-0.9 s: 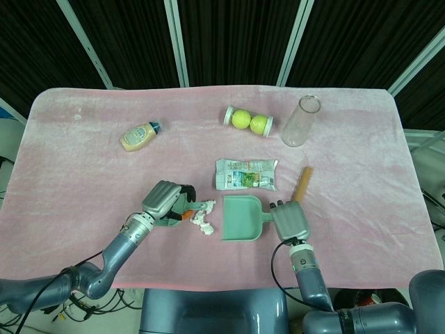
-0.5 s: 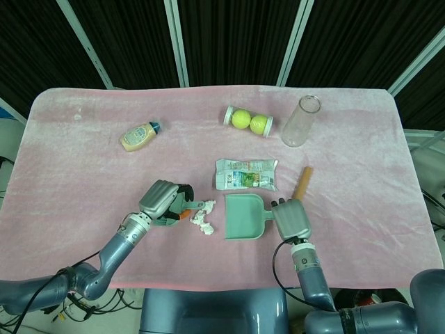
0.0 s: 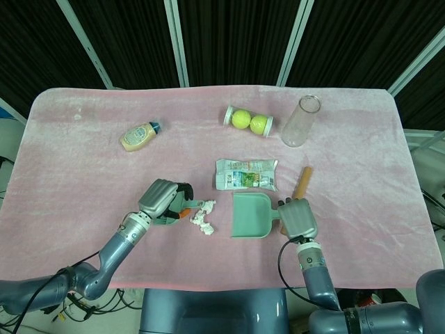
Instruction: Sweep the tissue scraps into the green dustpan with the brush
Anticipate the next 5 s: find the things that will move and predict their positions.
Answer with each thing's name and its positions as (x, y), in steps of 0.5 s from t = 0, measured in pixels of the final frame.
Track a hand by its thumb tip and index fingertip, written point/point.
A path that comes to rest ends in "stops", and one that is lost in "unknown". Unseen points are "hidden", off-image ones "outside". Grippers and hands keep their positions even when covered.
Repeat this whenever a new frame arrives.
green hand brush: (175, 207) (186, 211) (200, 216) (221, 218) (232, 214) (222, 203) (202, 207) (213, 215) (229, 214) (227, 209) (212, 211)
green dustpan: (258, 215) (259, 216) (258, 216) (256, 217) (251, 219) (250, 221) (249, 221) (249, 222) (248, 223) (244, 227) (241, 230)
white tissue scrap: (209, 207) (209, 207) hidden hidden hidden (224, 210) (223, 210) hidden hidden hidden (227, 217)
white tissue scrap: (197, 219) (198, 219) hidden hidden hidden (202, 218) (203, 218) hidden hidden hidden (221, 227)
white tissue scrap: (207, 228) (207, 228) (207, 230) hidden hidden (214, 229) (214, 232) (215, 234) (224, 235) (221, 237) (214, 239)
left robot hand: (191, 209)/(188, 200) (200, 214)/(197, 204) (216, 219)/(212, 209) (234, 220)/(231, 211) (243, 217)/(240, 207) (234, 204)/(231, 194) (216, 209)/(213, 199) (227, 217)/(224, 207) (243, 216)/(240, 206) (240, 211)/(237, 200) (224, 213)/(221, 202)
right robot hand: (283, 213)/(280, 202) (284, 214)/(281, 203) (282, 214)/(280, 203) (280, 215)/(277, 204) (275, 217)/(272, 206) (274, 219)/(271, 207) (272, 219)/(269, 208) (272, 220)/(270, 208) (270, 221)/(268, 209) (267, 224)/(265, 213) (265, 227)/(262, 216)

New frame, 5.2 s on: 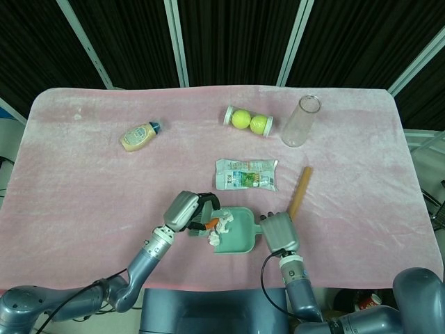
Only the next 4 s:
green hand brush: (205, 218) (223, 223) (239, 223) (236, 217) (217, 204) (178, 189) (140, 203) stops
white tissue scrap: (227, 217) hidden hidden (240, 215) (241, 213) (241, 213) (240, 214) (240, 223) (240, 223)
white tissue scrap: (221, 227) (222, 228) (238, 229) (238, 226) (238, 224) (238, 224) (238, 225) (241, 235) (241, 235)
white tissue scrap: (214, 239) (216, 240) (236, 241) (236, 240) (236, 238) (236, 238) (235, 239) (243, 248) (243, 248)
left robot hand: (218, 219)/(216, 209) (234, 225)/(232, 214) (251, 224)/(248, 214) (248, 219)/(245, 209) (229, 207)/(226, 197) (191, 199)/(189, 189) (149, 205)/(164, 176) (139, 198)/(154, 157) (139, 198)/(153, 156)
right robot hand: (265, 228)/(263, 216) (264, 228)/(261, 216) (265, 228)/(263, 216) (267, 225)/(265, 214) (268, 225)/(266, 214) (268, 225)/(266, 214) (267, 225)/(265, 215) (270, 229)/(268, 217) (269, 231)/(266, 206)

